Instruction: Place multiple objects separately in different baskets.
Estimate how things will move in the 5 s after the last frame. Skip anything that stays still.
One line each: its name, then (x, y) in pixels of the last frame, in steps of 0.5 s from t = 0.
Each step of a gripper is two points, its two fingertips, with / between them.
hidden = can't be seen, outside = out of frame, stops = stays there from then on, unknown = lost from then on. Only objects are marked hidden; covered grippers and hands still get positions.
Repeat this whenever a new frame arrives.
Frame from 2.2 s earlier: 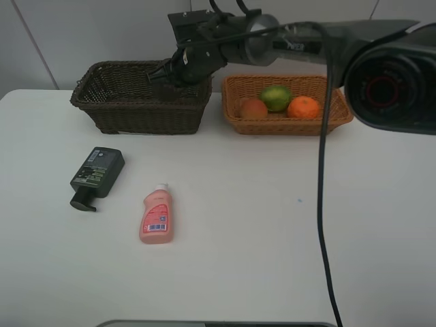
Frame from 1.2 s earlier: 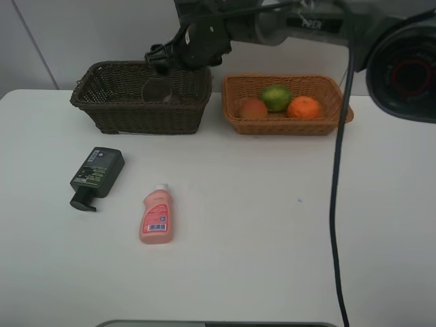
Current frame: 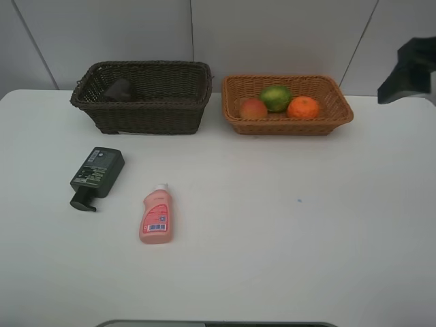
dark translucent cup: (119, 95) (135, 96) (148, 96) (151, 96) stops

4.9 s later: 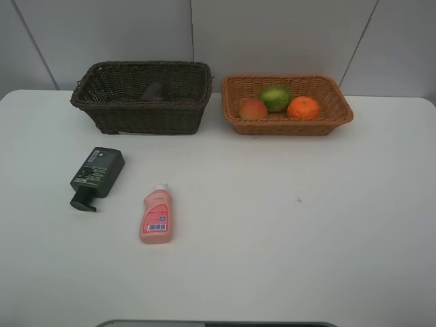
left gripper: outside (2, 152)/(37, 148) (40, 160)/(85, 158) (51, 158)/(96, 156) (59, 148)/(103, 145) (66, 146)/(110, 146) (70, 157)/(114, 157) (74, 167)/(117, 167) (77, 174)/(120, 175) (78, 177)/(122, 178) (80, 177)/(121, 178)

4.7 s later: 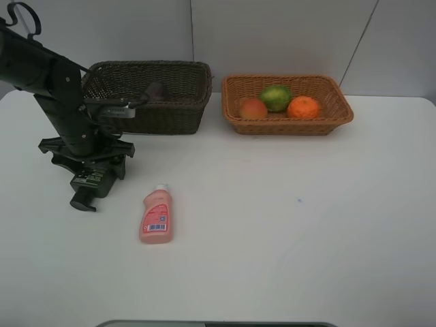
dark translucent cup: (153, 96) (153, 96) (153, 96) (153, 96) (153, 96) (153, 96) (153, 96) (153, 96) (154, 96) (162, 96) (159, 96)
dark green pump bottle: (96, 176) (97, 177) (97, 177) (94, 158) (93, 96) (105, 52) (120, 55) (119, 75) (122, 85) (129, 90) (130, 90)
left gripper: (79, 177)/(122, 178) (80, 177)/(121, 178) (81, 176)/(119, 178) (77, 156)/(115, 157) (74, 90)/(115, 91) (86, 45)/(127, 46) (103, 47)/(139, 49) (105, 68)/(137, 70) (107, 77)/(139, 79) (107, 79)/(144, 80) (114, 76)/(156, 77)

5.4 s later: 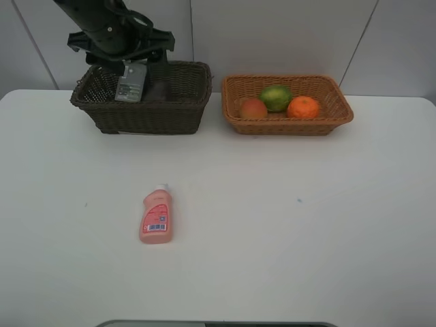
pink bottle with white cap: (157, 215) (157, 215) (157, 215) (157, 215) (156, 215) (154, 214) (155, 212) (158, 188) (161, 147) (163, 76) (171, 77)
left gripper: (121, 74)/(164, 74) (119, 175)/(168, 171) (121, 195)/(170, 192) (123, 216)/(172, 213) (130, 225)/(172, 222) (138, 223)/(170, 221) (139, 220)/(171, 218) (143, 197)/(175, 195) (146, 153)/(178, 151) (148, 77)/(179, 75) (156, 80)/(186, 79)

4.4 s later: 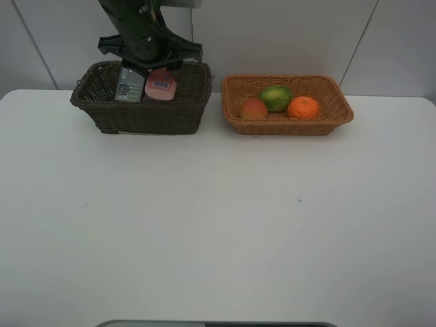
pink bottle with white cap: (162, 76) (170, 77) (178, 79) (182, 85) (182, 97) stops
left gripper: (147, 77)/(178, 75) (155, 80)/(185, 79) (163, 82)/(192, 82) (162, 84)/(194, 84) (149, 83)/(189, 82) (77, 93)/(120, 92) (0, 103)/(44, 104) outside outside outside outside

